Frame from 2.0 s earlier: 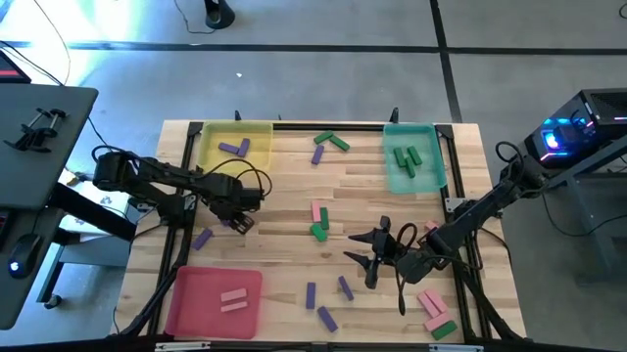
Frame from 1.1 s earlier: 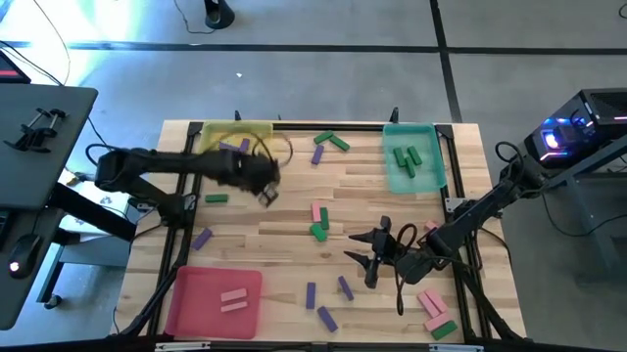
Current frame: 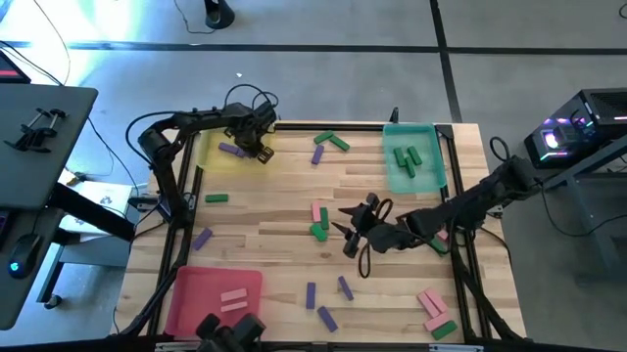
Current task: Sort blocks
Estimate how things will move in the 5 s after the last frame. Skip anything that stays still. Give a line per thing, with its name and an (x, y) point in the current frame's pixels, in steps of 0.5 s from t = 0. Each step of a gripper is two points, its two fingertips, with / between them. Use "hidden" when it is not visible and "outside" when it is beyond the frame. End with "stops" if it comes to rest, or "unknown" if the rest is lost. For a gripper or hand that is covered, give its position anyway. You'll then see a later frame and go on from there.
purple block: (346, 287) (346, 287) (346, 287) (346, 287) (346, 287) (346, 287) (347, 287) (345, 277) (335, 284) (330, 287) (329, 286)
robot's left gripper: (249, 150)/(253, 154) (251, 147)/(259, 154) (272, 162)/(280, 171) (294, 203)/(300, 216) (311, 234)/(316, 247) (314, 238)/(319, 251) (314, 239)/(319, 252) (318, 246)/(320, 262) (323, 270)/(319, 288) (323, 285)/(319, 301) (323, 288)/(322, 292)
robot's right gripper: (332, 222)/(338, 210) (332, 222)/(338, 210) (339, 242)/(345, 230) (350, 263)/(355, 251) (339, 294)/(341, 281) (341, 288)/(347, 277) (345, 287)/(348, 281) (339, 269)/(340, 266) (329, 289)/(329, 285) (324, 287)/(324, 283) (323, 285)/(323, 282)

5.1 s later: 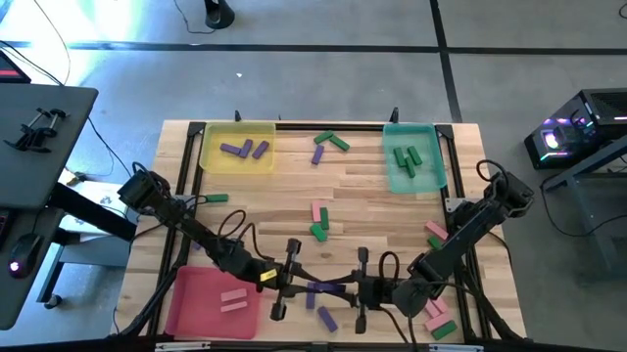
purple block: (329, 286) (325, 268) (305, 220) hidden (238, 158) stops
pink block: (428, 304) (428, 304) (428, 304) (428, 304) (428, 304) (428, 304) (428, 304) hidden (428, 304) (418, 299) (400, 288)
robot's left gripper: (323, 288)/(323, 290) (326, 275)/(326, 277) (301, 196)/(302, 198) (250, 140)/(251, 141) (243, 146)/(245, 147) (238, 147)/(245, 154) (262, 148)/(271, 157) (308, 207)/(309, 222) (329, 257)/(327, 273) (334, 271)/(332, 287) (335, 270)/(332, 286)
robot's right gripper: (323, 285)/(323, 282) (335, 281)/(338, 268) (350, 271)/(355, 258) (351, 271)/(356, 258) (350, 271)/(356, 258) (350, 271)/(356, 258) (352, 271)/(357, 258) (399, 311)/(405, 300) (426, 319)/(434, 310) (412, 314)/(419, 305) (391, 296)/(398, 286)

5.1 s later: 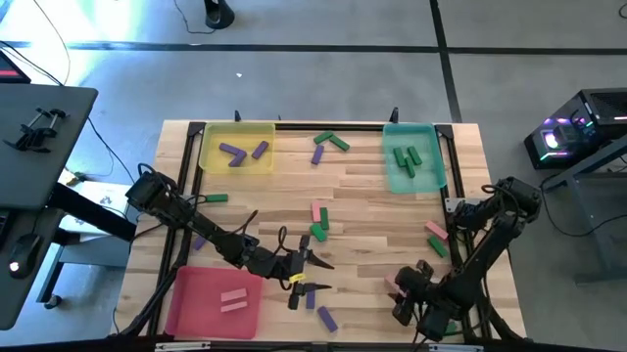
pink block: (396, 286) (391, 283) (389, 283) (386, 283) (379, 280) (368, 283) (359, 295) (354, 296) (354, 296) (355, 297) (351, 293)
robot's left gripper: (335, 270)/(332, 286) (334, 270)/(332, 286) (335, 270)/(332, 287) (335, 269)/(332, 286) (336, 274)/(333, 291) (348, 278)/(345, 294) (357, 292)/(350, 308) (355, 294)/(351, 308) (353, 288)/(349, 302) (353, 286)/(348, 301) (350, 295)/(348, 301)
robot's right gripper: (389, 293)/(395, 282) (386, 288)/(391, 279) (382, 281)/(384, 278) (382, 286)/(388, 274) (374, 280)/(376, 276) (369, 280)/(371, 275) (352, 294)/(354, 288) stops

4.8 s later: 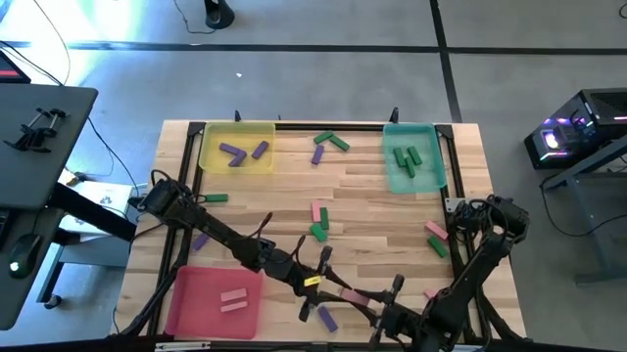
pink block: (356, 297) (345, 287) (314, 279) hidden hidden hidden hidden hidden hidden (210, 297) (210, 297)
robot's left gripper: (351, 293)/(348, 303) (349, 296)/(347, 302) (316, 272)/(315, 278) (236, 286)/(237, 291) (209, 294)/(211, 299) (212, 287)/(213, 294) (218, 286)/(221, 298) (216, 283)/(219, 297) (278, 281)/(277, 299) (322, 284)/(320, 302) (322, 281)/(320, 299)
robot's right gripper: (351, 296)/(353, 290) (345, 303)/(350, 287) (368, 304)/(376, 284) (371, 302)/(378, 283) (364, 288)/(373, 270) (360, 284)/(368, 266) (358, 294)/(365, 275) (357, 296)/(364, 277) (362, 298)/(368, 280) (417, 257)/(431, 248) (439, 242)/(444, 238)

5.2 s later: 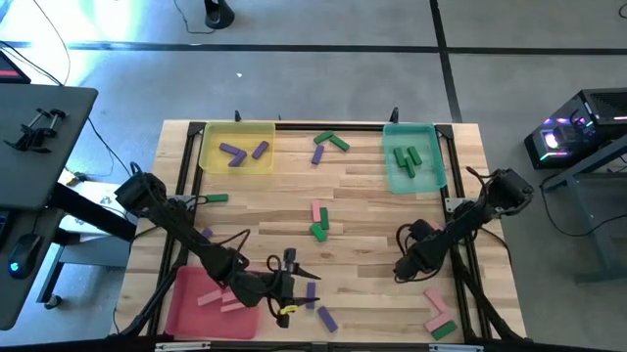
green block: hidden hidden hidden (391, 264) (392, 265) (391, 264) (388, 238) (382, 194) hidden (409, 171) (409, 174)
robot's right gripper: (439, 241)/(439, 241) (404, 255)/(404, 255) (370, 257)/(370, 256) (385, 270)/(389, 258) (393, 272)/(397, 262) (390, 267)/(393, 258) (380, 260)/(382, 256) (382, 193)/(387, 190) (407, 161)/(411, 160) (401, 161)/(405, 160) (400, 166)/(405, 165)

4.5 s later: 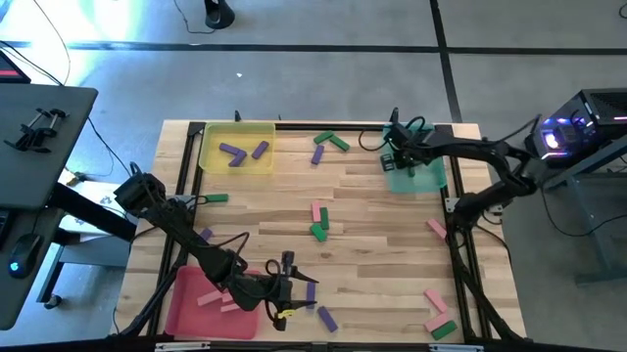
robot's right gripper: (401, 161)/(405, 160) (400, 166)/(405, 165) (400, 170)/(409, 167) (405, 161)/(415, 159) (415, 154)/(420, 153) (402, 162)/(406, 160) (372, 206)/(375, 202) (368, 270)/(368, 265) (407, 304)/(408, 300) (436, 300)/(439, 297) (431, 297)/(438, 289)

